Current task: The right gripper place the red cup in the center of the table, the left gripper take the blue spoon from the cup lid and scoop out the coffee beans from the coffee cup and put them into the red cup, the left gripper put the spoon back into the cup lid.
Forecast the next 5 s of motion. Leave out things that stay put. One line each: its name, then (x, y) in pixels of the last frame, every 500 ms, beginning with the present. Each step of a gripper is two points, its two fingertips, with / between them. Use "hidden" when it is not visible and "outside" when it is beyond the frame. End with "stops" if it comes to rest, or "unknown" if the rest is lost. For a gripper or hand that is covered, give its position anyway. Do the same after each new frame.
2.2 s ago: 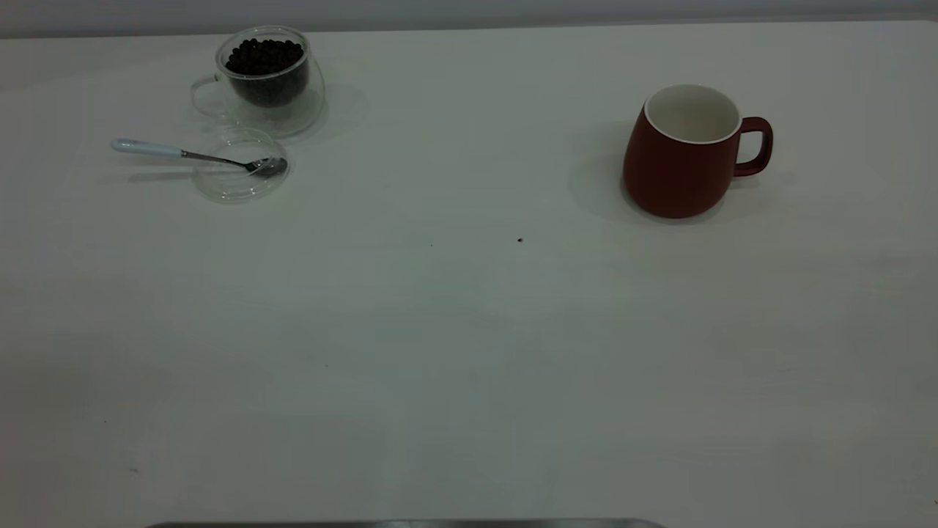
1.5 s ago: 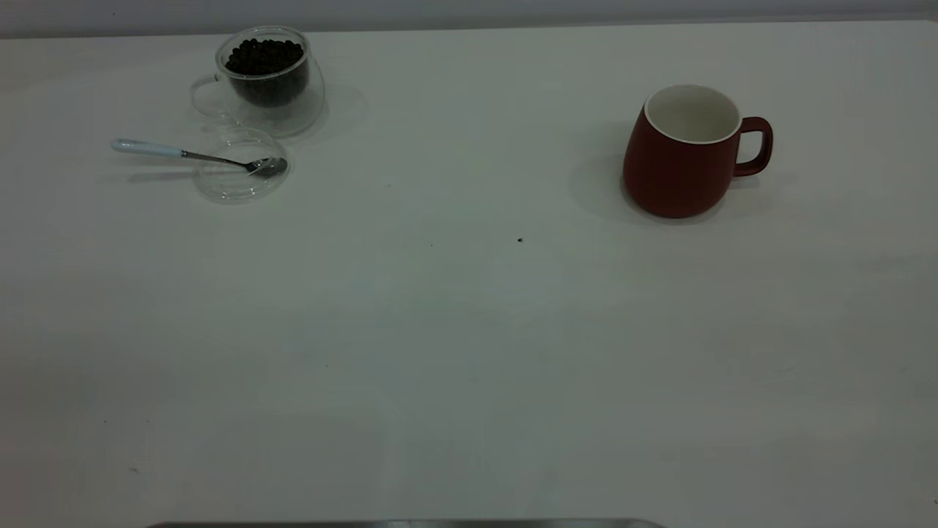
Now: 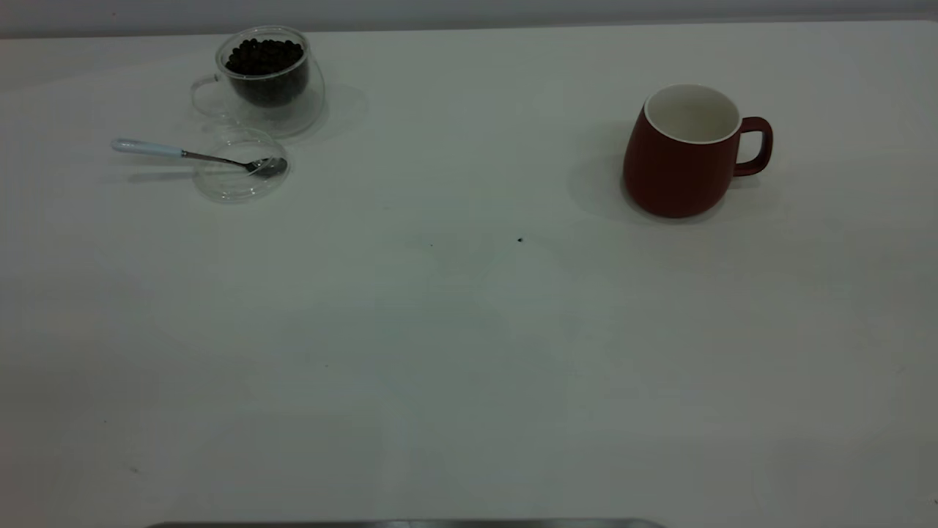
red cup: (690, 151) (690, 151) (690, 151) (690, 151) (690, 151) (690, 151) (685, 151) (669, 152) (646, 156) (593, 167) (527, 188)
robot's right gripper: outside outside (925, 155)/outside (845, 186)/(870, 146) (786, 171)/(800, 129) (751, 166)/(759, 122) (728, 169)/(733, 124) (710, 173)/(713, 128) (680, 180)/(681, 134) (629, 187)/(627, 139) (562, 210)/(559, 160)

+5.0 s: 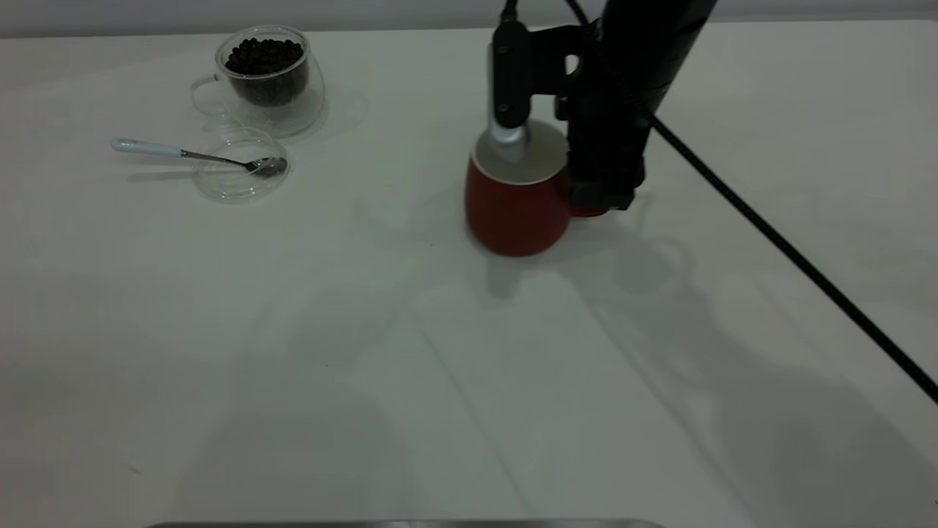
red cup: (529, 188) (507, 197) stops
robot's right gripper: (566, 209)/(563, 158) (579, 206)/(580, 155) outside outside outside stops

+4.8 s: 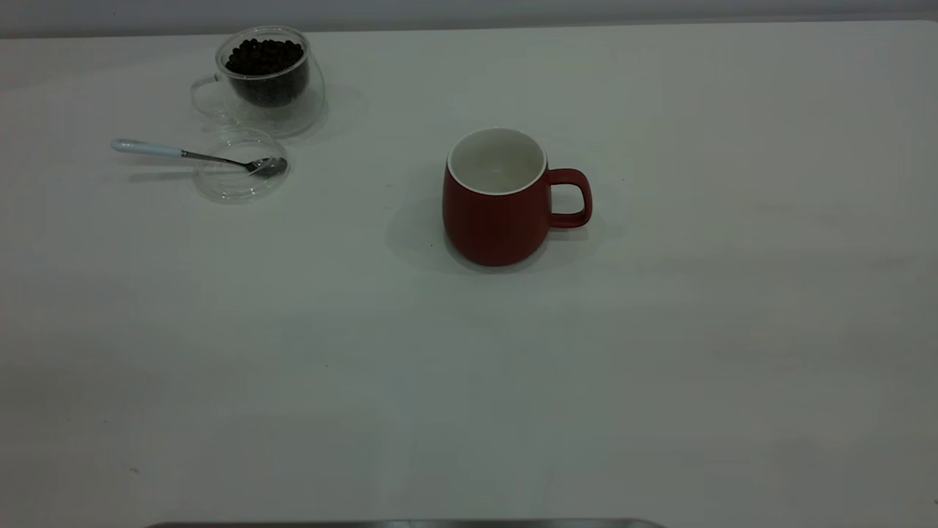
robot's left gripper: outside outside outside outside outside outside/(3, 90) (36, 176)/(57, 143) (107, 168)/(126, 141) (150, 160)/(167, 131) stops

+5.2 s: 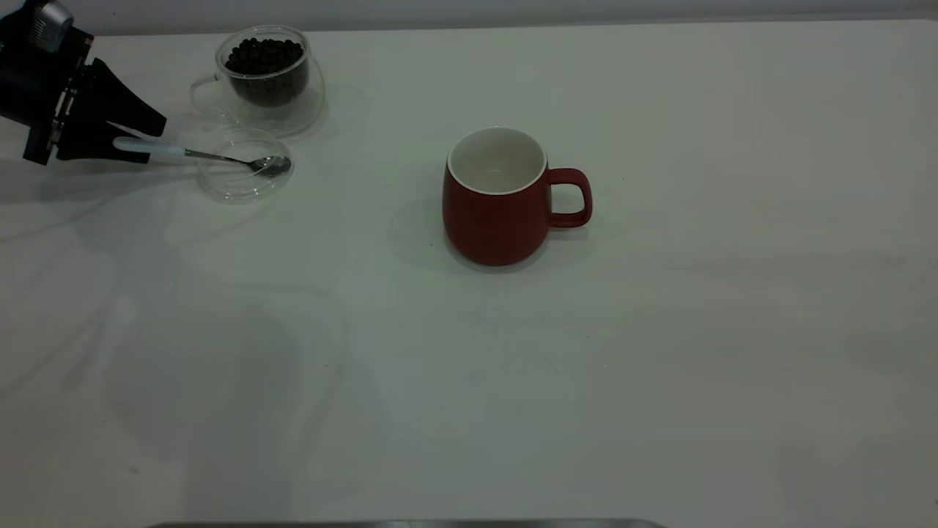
blue-handled spoon: (204, 155) (211, 143) (206, 122) (184, 91) (161, 60) (169, 36) (197, 17) (215, 10) (212, 25) (210, 40) (185, 49)
robot's left gripper: (152, 158)/(166, 132) (168, 115)/(172, 105) (169, 114)/(171, 105) (131, 110)/(135, 101) (113, 44)/(117, 35) outside outside outside outside (165, 11)/(170, 3) (129, 26)/(134, 16)

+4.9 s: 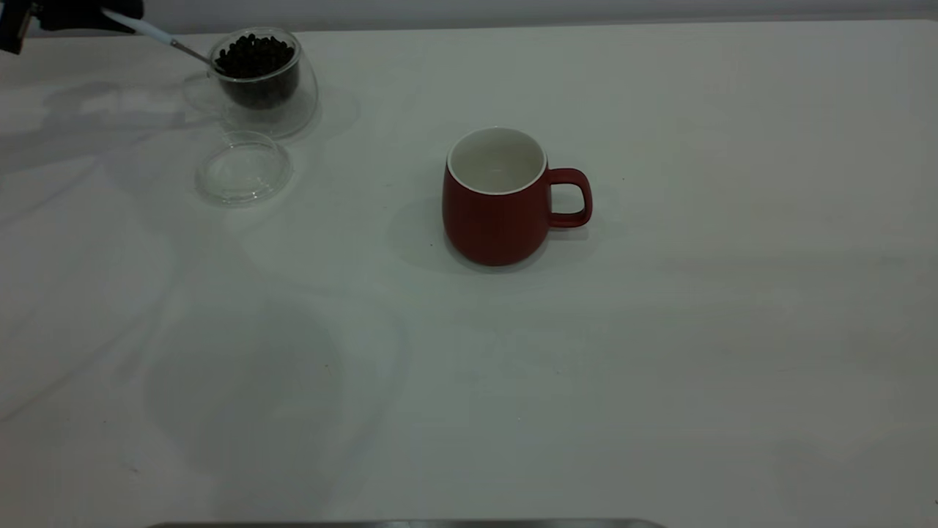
blue-handled spoon: (185, 48) (186, 53) (173, 57) (157, 43) (155, 42) (141, 29) (164, 21) (218, 20) (274, 22) (314, 25) (350, 31)
spoonful of coffee beans: (255, 66) (248, 72) (242, 72) (233, 66) (231, 62) (219, 46) (240, 37) (291, 39) (345, 44) (384, 50) (419, 59)
robot's left gripper: (135, 24)/(140, 15) (137, 31)/(141, 20) (119, 37)/(123, 27) (105, 26)/(108, 15) (104, 27)/(106, 16) (85, 10)/outside (106, 8)/outside (166, 4)/outside (224, 3)/outside (260, 5)/outside (308, 9)/outside

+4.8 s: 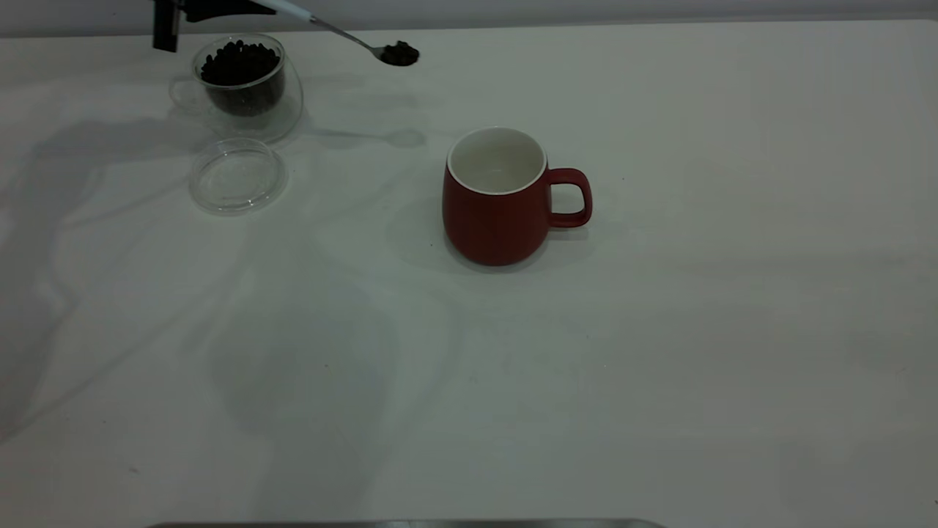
blue-handled spoon: (330, 26) (371, 36) (399, 49) (417, 46) (434, 39) (450, 44) (453, 51) (449, 62) (443, 81) (437, 102) (461, 106)
spoonful of coffee beans: (399, 54) (440, 64) (466, 82) (481, 81) (497, 75) (513, 82) (516, 93) (514, 107) (507, 131) (500, 157) hidden
robot's left gripper: (284, 6)/outside (328, 12)/(331, 0) (359, 17)/(362, 6) (367, 2)/outside (393, 2)/outside (402, 4)/outside (415, 11)/(421, 0) (412, 21)/(417, 11) (408, 53)/(414, 43) (406, 57)/(411, 51) (445, 58)/(447, 56)

